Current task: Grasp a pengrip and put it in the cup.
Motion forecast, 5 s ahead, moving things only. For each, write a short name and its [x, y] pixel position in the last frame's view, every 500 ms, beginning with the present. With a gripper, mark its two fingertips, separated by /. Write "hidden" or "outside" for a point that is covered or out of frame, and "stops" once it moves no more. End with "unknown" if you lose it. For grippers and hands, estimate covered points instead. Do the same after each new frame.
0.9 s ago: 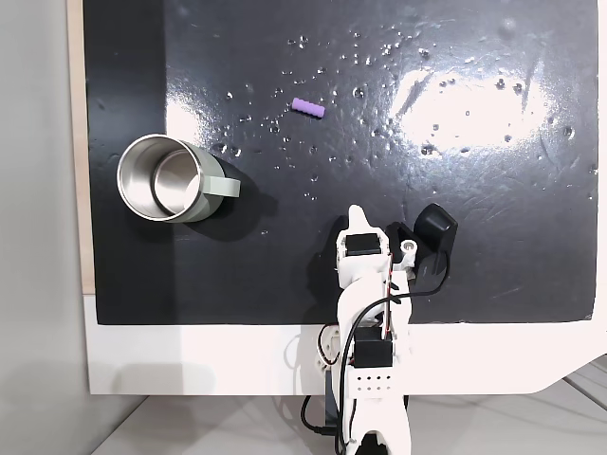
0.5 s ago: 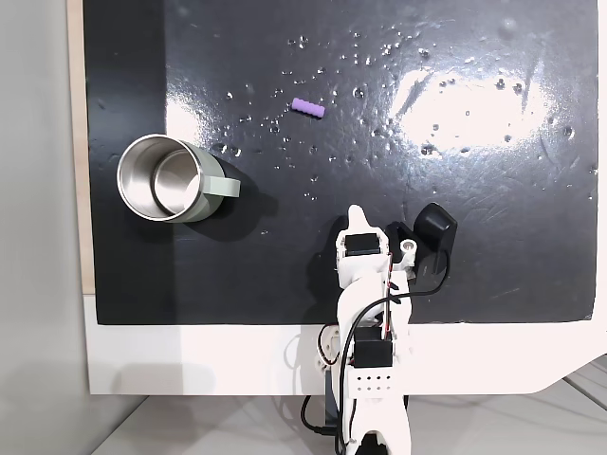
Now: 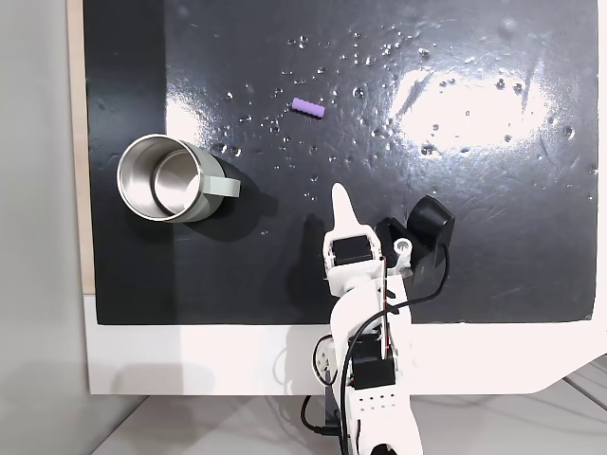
gripper: [345, 197]/[344, 184] [323, 153]/[326, 131] [313, 129]/[322, 103] [322, 118]/[333, 90] [311, 106]/[322, 78] [308, 112]/[317, 85] [304, 116]/[310, 98] [289, 112]/[290, 110] [229, 116]/[229, 114] [143, 166]/[141, 164] [132, 178]/[131, 176]

